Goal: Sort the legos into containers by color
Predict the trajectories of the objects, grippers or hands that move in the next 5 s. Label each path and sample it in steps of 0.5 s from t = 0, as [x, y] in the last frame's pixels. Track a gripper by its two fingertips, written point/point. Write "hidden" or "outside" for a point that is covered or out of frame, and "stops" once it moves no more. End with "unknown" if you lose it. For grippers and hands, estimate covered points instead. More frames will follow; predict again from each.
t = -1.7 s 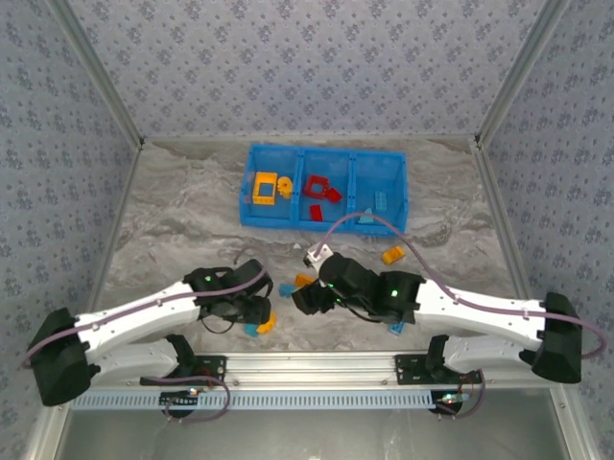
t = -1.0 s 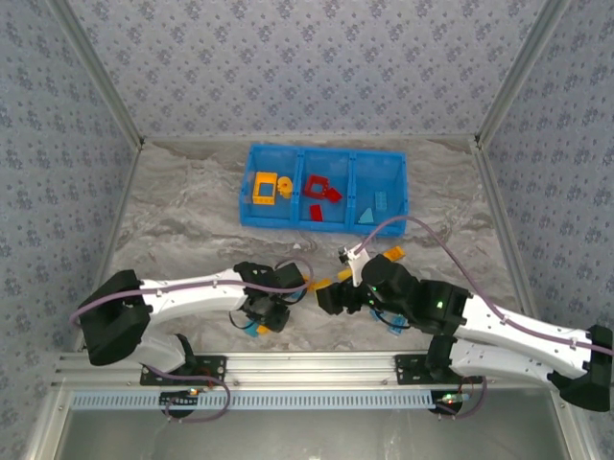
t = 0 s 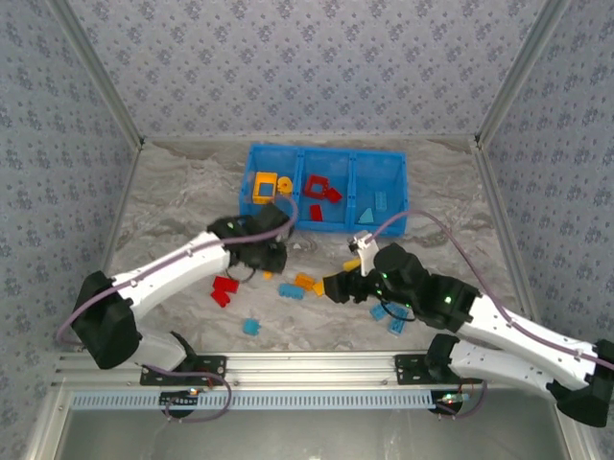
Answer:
yellow curved lego: [270, 268] [276, 240] [283, 213] [284, 205] stops
robot's left gripper: [272, 262]/[278, 264] [268, 196]/[274, 196] [275, 199]/[287, 198] [263, 184]/[279, 182] [266, 214]/[286, 217] [234, 272]/[255, 275] [192, 278]/[213, 275] [183, 277]/[204, 272] [184, 276]/[205, 272] [267, 264]/[289, 269] [326, 253]/[347, 261]
robot's right gripper: [323, 278]/[344, 267] [287, 238]/[310, 227] [286, 235]/[309, 225] [292, 235]/[314, 226] [323, 239]/[347, 234] [296, 295]/[315, 279] [259, 327]/[270, 303] [247, 339]/[257, 315] [247, 331]/[252, 321] [303, 241]/[312, 235] [372, 204]/[382, 205]

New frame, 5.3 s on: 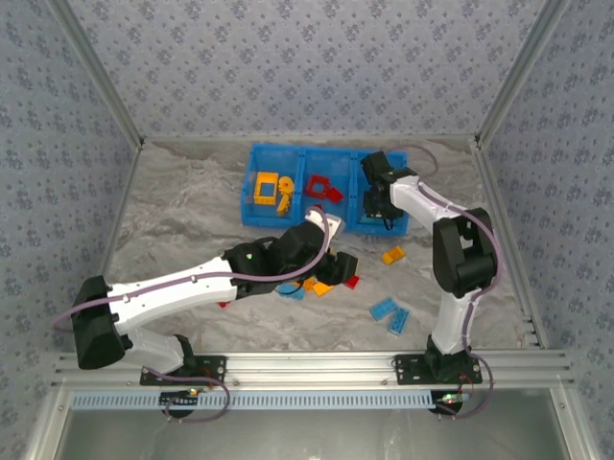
robot's left gripper: [333, 253]/[353, 262] [330, 254]/[351, 263] [336, 246]/[355, 258] [267, 261]/[292, 263] [202, 307]/[225, 295] [208, 305]/[228, 290] [211, 309]/[223, 301] [224, 278]/[233, 273] [307, 218]/[317, 218] [321, 211]/[330, 211] [319, 211]/[334, 210]
robot's right gripper: [376, 212]/[386, 213] [373, 209]/[392, 210] [378, 206]/[401, 208] [345, 288]/[366, 281] [299, 314]/[317, 297] [291, 313]/[308, 295] [288, 312]/[306, 294] [287, 291]/[307, 272] [317, 233]/[352, 219] [326, 236]/[361, 224] [329, 239]/[364, 228]

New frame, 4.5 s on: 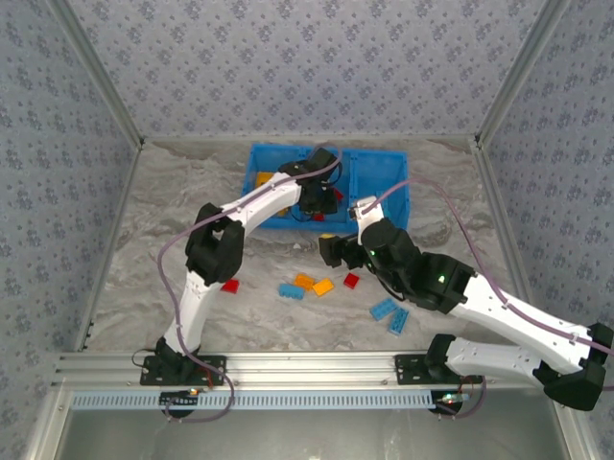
robot's left gripper: [321, 211]/[330, 210] [318, 211]/[334, 210] [296, 209]/[317, 210] [293, 276]/[313, 288] [290, 276]/[311, 287] [244, 260]/[268, 264] [186, 272]/[208, 267] [183, 273]/[207, 268] [197, 270]/[221, 268] [290, 250]/[315, 257] [344, 241]/[368, 253]
robot's right gripper: [326, 236]/[361, 224] [329, 239]/[364, 228] [352, 237]/[386, 233] [382, 245]/[410, 255] [378, 252]/[404, 260] [312, 290]/[335, 284] [270, 298]/[282, 280] [282, 301]/[289, 286] [285, 288]/[289, 281] [372, 192]/[379, 191] [365, 181]/[371, 183]

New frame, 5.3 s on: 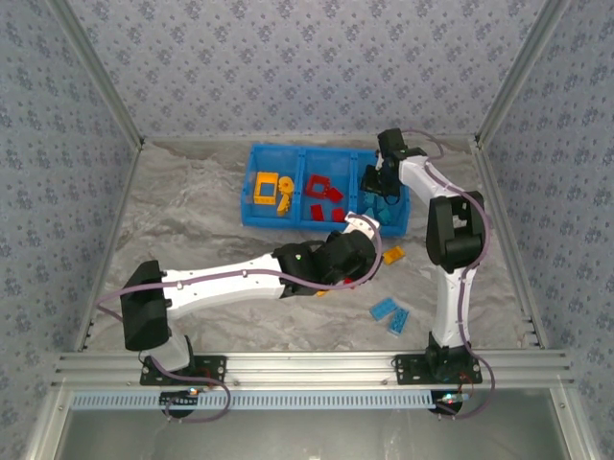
yellow-orange sloped lego: [393, 255] [393, 255] [393, 255] hidden hidden hidden hidden hidden [264, 210] stops
robot's left gripper: [350, 241]/[374, 254] [346, 246]/[368, 259] [369, 249]/[386, 264] [384, 245]/[400, 260] [386, 251]/[396, 260] [371, 260]/[378, 266] [288, 210]/[298, 212] [262, 202]/[272, 203] [256, 207]/[271, 209] [250, 187]/[271, 187] [199, 234]/[223, 228]
robot's right gripper: [365, 189]/[372, 191] [367, 176]/[381, 180] [408, 219]/[428, 227] [427, 252]/[451, 264] [427, 253]/[451, 266] [424, 253]/[448, 265] [354, 248]/[377, 246] [306, 243]/[329, 237] [303, 245]/[327, 239] [316, 242]/[340, 236] [277, 288]/[297, 271]

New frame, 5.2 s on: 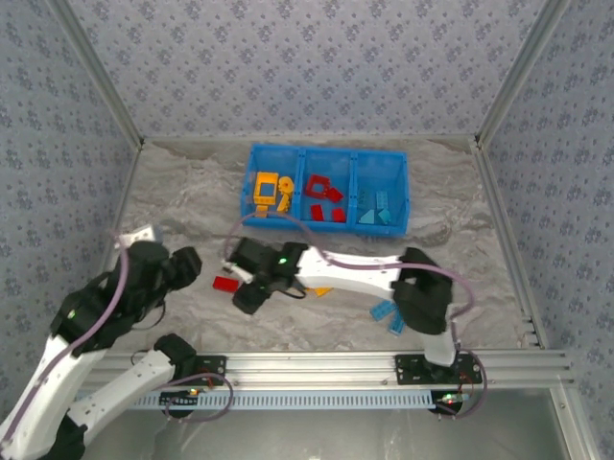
red rectangular lego: [226, 285] [226, 285] [227, 283] hidden hidden hidden [311, 206] stops
robot's left gripper: [170, 264]/[193, 254] [150, 277]/[174, 265] [151, 277]/[174, 265] [193, 257]/[216, 251] [276, 240]/[299, 243] [279, 236]/[303, 239] [279, 236]/[303, 239] [279, 237]/[303, 239] [273, 251]/[297, 250] [293, 292]/[311, 276] [303, 291]/[314, 271]
robot's right gripper: [244, 301]/[260, 279] [226, 298]/[239, 275] [229, 291]/[238, 277] [254, 273]/[261, 265] [319, 209]/[330, 209] [314, 204]/[325, 204] [308, 206]/[321, 206] [310, 207]/[322, 208] [323, 224]/[343, 220] [328, 302]/[349, 287] [328, 304]/[349, 288]

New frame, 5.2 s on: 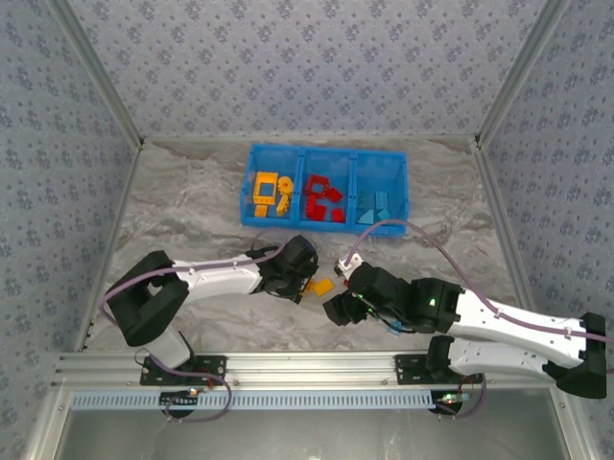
orange studded lego: [304, 282] [302, 281] hidden hidden [273, 208] [276, 211] hidden [276, 211] [276, 211] [276, 211] hidden
robot's left gripper: [303, 291]/[312, 273] [301, 284]/[307, 275] [259, 199]/[268, 191] [257, 206]/[267, 206] [261, 208]/[271, 208] [260, 211]/[277, 211] [252, 190]/[275, 189] [313, 296]/[329, 312] [328, 304]/[342, 321] [327, 302]/[342, 320] [321, 259]/[340, 273]
robot's right gripper: [328, 303]/[350, 288] [329, 303]/[351, 288] [309, 254]/[333, 242] [285, 232]/[311, 223] [291, 238]/[317, 231] [292, 239]/[317, 231] [330, 243]/[357, 243] [388, 303]/[411, 314] [387, 320]/[407, 329] [389, 320]/[402, 326] [395, 270]/[405, 274]

